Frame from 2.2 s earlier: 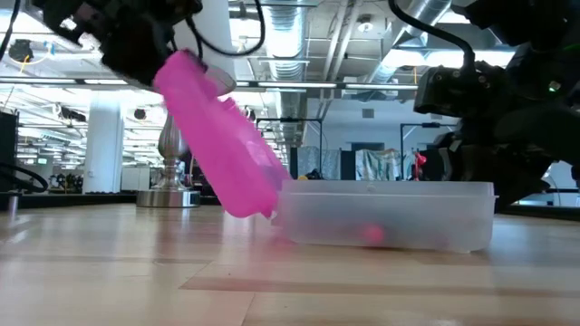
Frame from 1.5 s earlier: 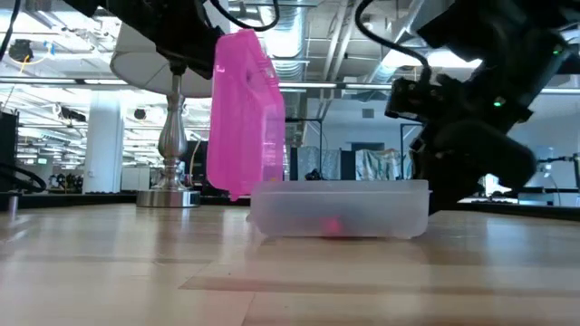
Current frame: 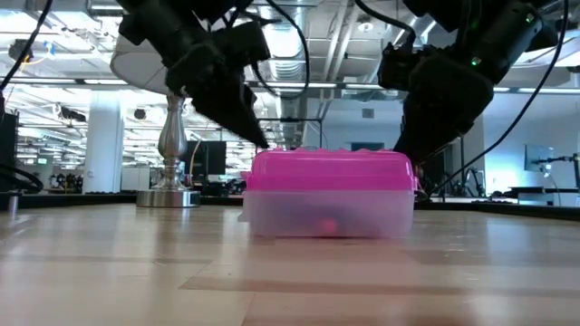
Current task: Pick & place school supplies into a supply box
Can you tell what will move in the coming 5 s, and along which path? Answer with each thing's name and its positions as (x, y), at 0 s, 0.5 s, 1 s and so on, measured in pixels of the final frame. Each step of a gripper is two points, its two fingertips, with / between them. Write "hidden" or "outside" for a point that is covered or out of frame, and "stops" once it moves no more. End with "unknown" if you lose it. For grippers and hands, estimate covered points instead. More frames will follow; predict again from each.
clear supply box with pink lid: (330, 193) (332, 193) (322, 193) (322, 193) (313, 193) (302, 193) (291, 194) (293, 194) (303, 194) (318, 194) (323, 194)
robot's left gripper: (270, 144)/(266, 143) (268, 164)/(263, 163) (269, 166)/(265, 166) (268, 164)/(265, 165) (278, 149)/(276, 147) (279, 148)/(277, 146) (269, 155)/(265, 153) (277, 153)/(273, 150) (283, 175)/(278, 172) (282, 178)/(278, 175) (282, 179)/(280, 177)
robot's right gripper: (385, 176)/(385, 177) (384, 167)/(384, 170) (384, 166)/(384, 169) (381, 162)/(382, 165) (349, 151)/(350, 155) (334, 179)/(335, 183) (337, 180)/(337, 184) (336, 181)/(336, 184) (334, 183)/(336, 187) (336, 179)/(338, 182) (338, 179)/(339, 182)

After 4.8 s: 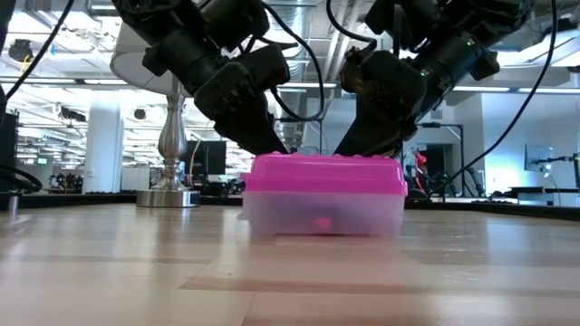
clear supply box with pink lid: (324, 194) (321, 195) (316, 195) (313, 194) (312, 194) (311, 194) (310, 194) (313, 194) (324, 194) (330, 195) (330, 195)
robot's left gripper: (282, 178)/(279, 176) (282, 180)/(280, 179) (278, 182)/(277, 183) (278, 183)/(277, 183) (277, 183)/(277, 184) (283, 142)/(284, 139) (286, 128)/(287, 124) (286, 127)/(287, 123) (287, 126)/(288, 123) (285, 129)/(286, 125) (314, 31)/(318, 19)
robot's right gripper: (337, 179)/(339, 182) (338, 179)/(339, 182) (337, 178)/(339, 182) (337, 178)/(339, 181) (337, 178)/(339, 181) (336, 177)/(338, 181) (335, 178)/(337, 181) (340, 181)/(341, 184) (341, 162)/(342, 166) (340, 149)/(340, 154) (325, 12)/(325, 22)

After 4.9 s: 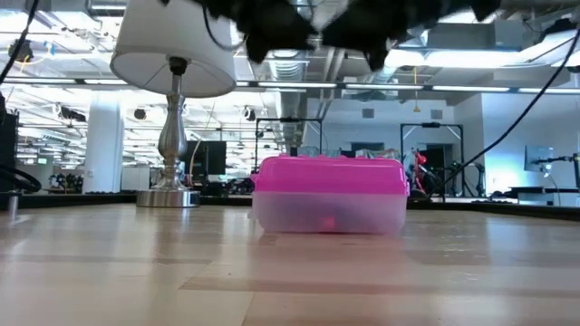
robot's left gripper: (315, 50)/(317, 38) (280, 7)/outside (227, 34)/(227, 22) (188, 28)/(184, 12) (164, 34)/(158, 17) (145, 24)/(134, 5) outside (133, 14)/outside (140, 68)/(126, 52) (137, 60)/(121, 45) (136, 63)/(120, 50)
robot's right gripper: (320, 40)/(320, 49) outside (412, 24)/(409, 33) (432, 38)/(429, 47) (452, 51)/(448, 61) (456, 58)/(452, 68) (454, 52)/(450, 61) (456, 55)/(451, 65) (467, 83)/(463, 93) (477, 84)/(471, 93) (477, 69)/(469, 77)

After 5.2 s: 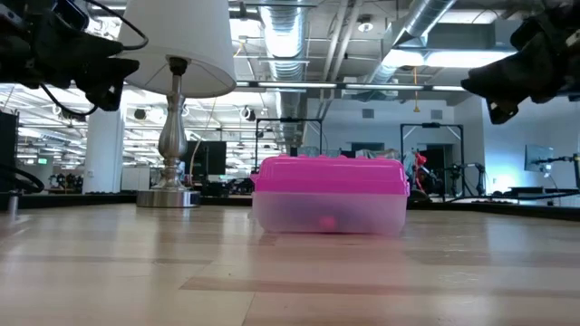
robot's right gripper: (468, 77)/(461, 85) (458, 83)/(453, 91) (474, 81)/(465, 87) stops

